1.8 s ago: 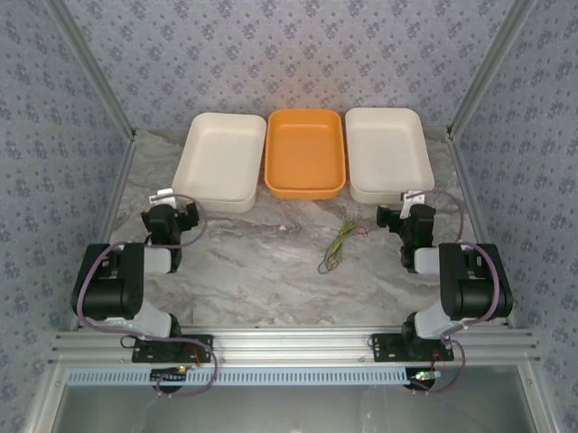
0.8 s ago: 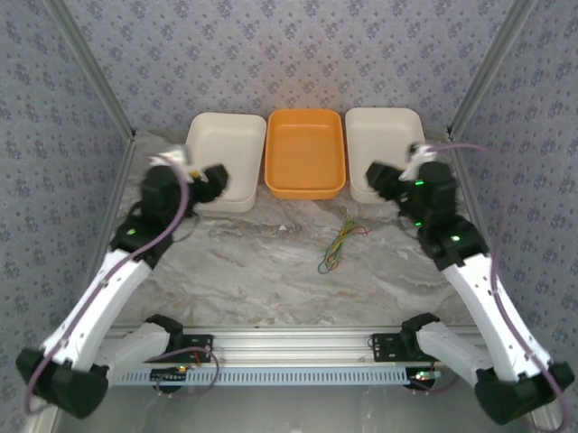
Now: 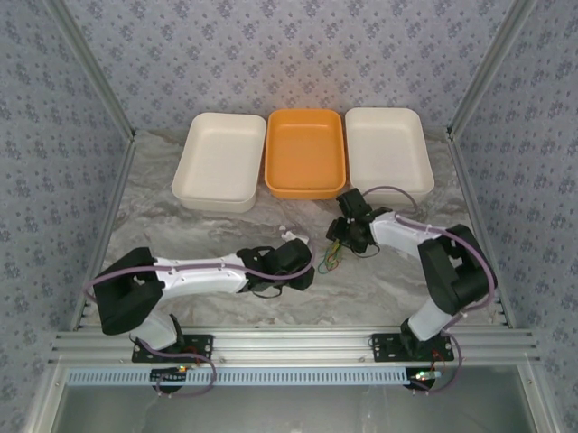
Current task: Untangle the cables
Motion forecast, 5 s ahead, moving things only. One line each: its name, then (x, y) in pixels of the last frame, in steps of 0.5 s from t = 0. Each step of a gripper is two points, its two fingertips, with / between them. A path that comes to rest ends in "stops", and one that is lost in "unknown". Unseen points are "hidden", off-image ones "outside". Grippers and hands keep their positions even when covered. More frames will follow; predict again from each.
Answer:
red cable: (344, 244) (334, 239) (326, 231) (322, 232) (322, 230) (322, 227) (320, 228) (318, 227) (313, 227) (308, 236) (299, 232)
green cable: (334, 250) (325, 247) (316, 236) (313, 237) (313, 237) (311, 234) (309, 233) (309, 234) (307, 240) (301, 251) (292, 245)
yellow cable: (340, 242) (330, 233) (322, 222) (318, 226) (320, 227) (319, 226) (318, 225) (317, 224) (312, 226) (304, 235) (289, 227)
green cable: (339, 243) (329, 235) (322, 224) (317, 227) (318, 228) (316, 227) (316, 226) (315, 226) (311, 228) (303, 237) (289, 229)
yellow cable: (339, 244) (329, 236) (321, 226) (317, 228) (319, 229) (318, 227) (317, 227) (315, 227) (311, 230) (303, 239) (290, 230)
robot's left gripper: (298, 271)/(309, 274) (290, 265)/(307, 269) (303, 257)/(321, 268) (310, 258)/(318, 263) (302, 249)/(304, 250) (291, 258)/(292, 259) (294, 261)/(295, 262) (288, 254)/(302, 264) (273, 228)/(287, 236) (299, 230)/(309, 235) (286, 217)/(286, 217)
robot's right gripper: (333, 236)/(349, 243) (331, 231)/(331, 231) (317, 223)/(318, 223) (313, 224)/(313, 224) (325, 220)/(325, 221) (345, 207)/(362, 224) (319, 223)/(326, 229) (330, 217)/(331, 217) (318, 217)/(318, 217) (309, 226)/(309, 226) (311, 223)/(311, 223)

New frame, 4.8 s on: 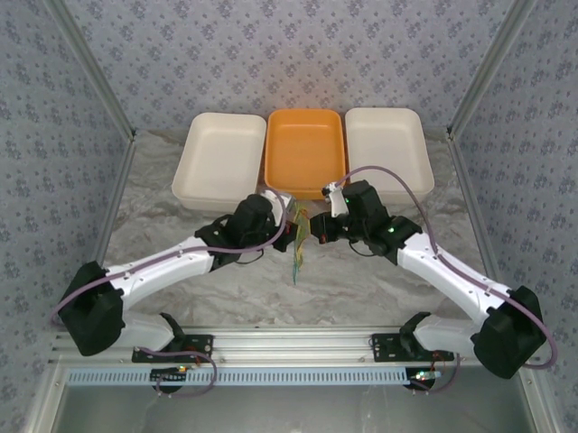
red cable: (303, 235) (292, 226) (320, 239) (318, 249) (305, 265) (296, 264) (296, 264) (296, 264) (295, 259) (296, 236) (292, 234)
green cable: (297, 249) (284, 240) (300, 250) (324, 261) (325, 262) (325, 262) (325, 261) (326, 259) (330, 255) (348, 243) (355, 235)
yellow cable: (299, 234) (275, 216) (244, 213) (242, 219) (239, 226) (234, 231) stops
green cable: (298, 235) (275, 219) (241, 214) (238, 217) (234, 224) (229, 229) (230, 233) stops
yellow cable: (299, 237) (275, 220) (247, 218) (246, 223) (242, 231) (236, 235) stops
robot's left gripper: (296, 227)/(297, 227) (270, 216)/(271, 216) (248, 215)/(248, 215) (248, 221)/(248, 221) (243, 230)/(243, 230) (238, 235)/(239, 235) (229, 242)/(245, 238) (270, 263)/(286, 269) (304, 282)/(311, 289) (285, 262)/(285, 262) (264, 252)/(264, 252)
robot's right gripper: (309, 224)/(310, 224) (316, 220)/(316, 220) (338, 213)/(339, 213) (332, 220)/(332, 220) (301, 234)/(315, 233) (335, 228)/(353, 233) (334, 247)/(343, 250) (336, 243)/(337, 243) (338, 238)/(339, 238) (371, 222)/(372, 222) (403, 203)/(404, 203)

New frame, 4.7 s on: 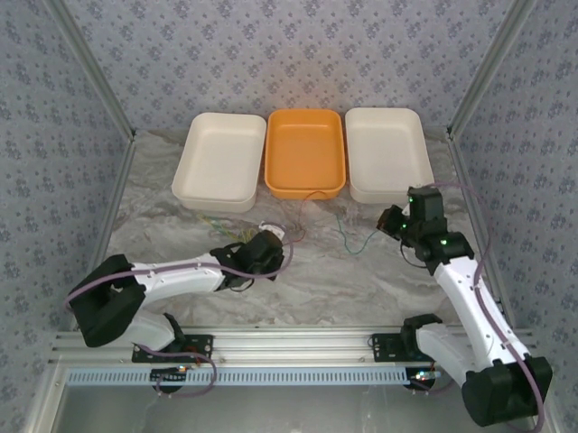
red cable: (296, 227) (289, 238) (281, 248) (288, 252) stops
green cable: (355, 238) (355, 232) (356, 226) (347, 232) (333, 244) (325, 247) (320, 242) (316, 235) (312, 229) (301, 218) (255, 181)
robot's left gripper: (274, 255)/(275, 255) (266, 255)/(266, 256) (287, 264)/(287, 265) (279, 250)/(298, 252) (283, 207)/(304, 202) (294, 220)/(311, 215) (285, 221)/(286, 221) (269, 234)/(270, 233) (256, 226)/(256, 225) (245, 209)/(245, 209) (206, 183)/(206, 183)
robot's right gripper: (383, 218)/(384, 218) (402, 194)/(403, 195) (381, 200)/(381, 200) (368, 207)/(369, 207) (347, 215)/(348, 215) (336, 218)/(337, 218) (355, 211)/(356, 211) (369, 205)/(369, 205) (367, 215)/(367, 215) (361, 210)/(365, 219) (375, 197)/(389, 206)

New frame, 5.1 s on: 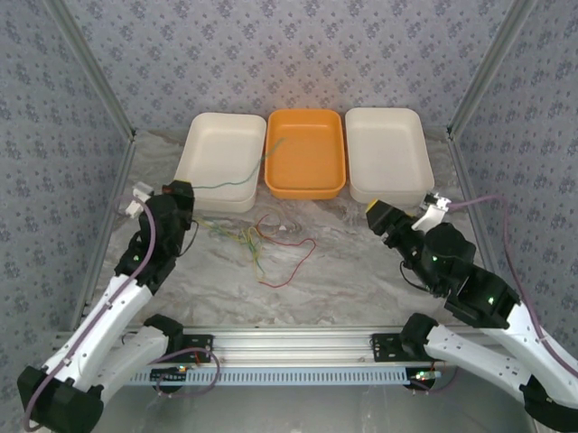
red cable: (288, 250) (288, 250) (288, 250) (288, 250) (288, 250) (291, 252) (313, 247) (342, 231) (347, 221) (337, 217) (327, 215)
green cable: (244, 174) (224, 164) (223, 167) (230, 174) stops
robot's left gripper: (185, 182)/(185, 182) (164, 166)/(164, 166) (179, 171)/(179, 171) (196, 182)/(198, 163) (235, 197)/(253, 186) (251, 254)/(270, 251) (256, 249)/(256, 249) (248, 242)/(250, 241) (254, 209)/(275, 202) (280, 222)/(299, 216) (287, 201)/(287, 200)
robot's right gripper: (371, 201)/(386, 208) (361, 206)/(377, 211) (361, 208)/(378, 213) (358, 212)/(375, 217) (322, 250)/(340, 253) (300, 256)/(310, 260) (317, 246)/(318, 246) (368, 217)/(368, 217) (355, 209)/(355, 209) (347, 205)/(347, 205) (344, 208)/(345, 208)

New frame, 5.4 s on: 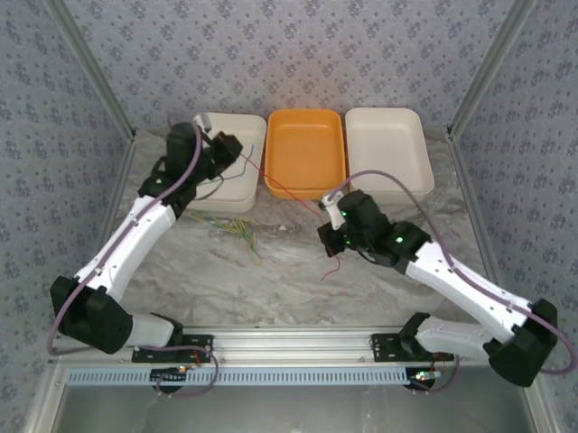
red cable: (302, 207) (286, 204) (281, 202) (295, 213) (322, 205) (322, 176) (309, 156) (304, 159) stops
robot's left gripper: (239, 144)/(240, 144) (239, 121)/(239, 120) (241, 121)/(241, 121) (228, 119)/(241, 99) (220, 142)/(237, 127) (253, 205)/(271, 198) (229, 229)/(247, 224) (225, 237)/(245, 231) (211, 250)/(229, 241) (214, 249)/(227, 238) (220, 245)/(231, 234)
robot's right gripper: (321, 230)/(322, 229) (302, 229)/(302, 229) (293, 235)/(293, 234) (303, 224)/(304, 223) (329, 193)/(329, 193) (339, 150)/(339, 150) (321, 148)/(321, 149) (306, 162)/(319, 169) (296, 162)/(310, 167) (267, 223)/(280, 226) (262, 216)/(274, 220)

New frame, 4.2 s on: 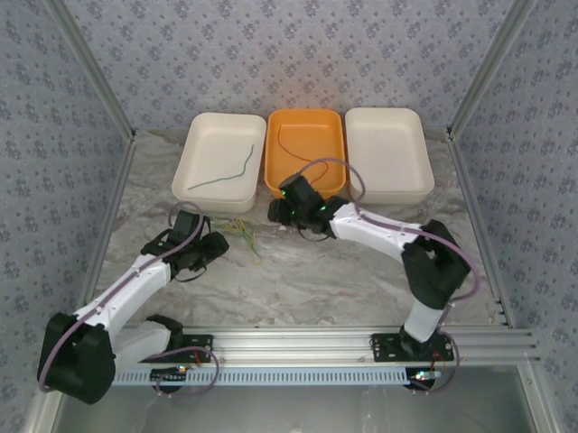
yellow cable: (229, 231) (229, 231) (229, 231) (229, 231) (241, 228) (252, 226) (306, 208) (361, 194) (366, 189) (349, 180) (325, 180)
yellow cable: (237, 234) (237, 234) (237, 234) (237, 234) (240, 234) (244, 234) (249, 250) (326, 256) (370, 258) (335, 247) (309, 236)
robot's left gripper: (208, 256)/(223, 245) (218, 246)/(230, 234) (221, 243)/(231, 233) (221, 235)/(230, 226) (222, 236)/(232, 224) (230, 227)/(230, 226) (223, 235)/(224, 235) (220, 238)/(221, 238) (225, 242)/(234, 234) (267, 230)/(278, 229) (279, 246)/(299, 254)
robot's right gripper: (274, 210)/(289, 213) (264, 219)/(275, 222) (262, 215)/(275, 219) (258, 208)/(273, 214) (268, 214)/(268, 214) (288, 211)/(289, 211) (343, 185)/(343, 186) (379, 179)/(380, 179) (368, 173)/(368, 174) (349, 152)/(349, 152) (333, 146)/(334, 146)

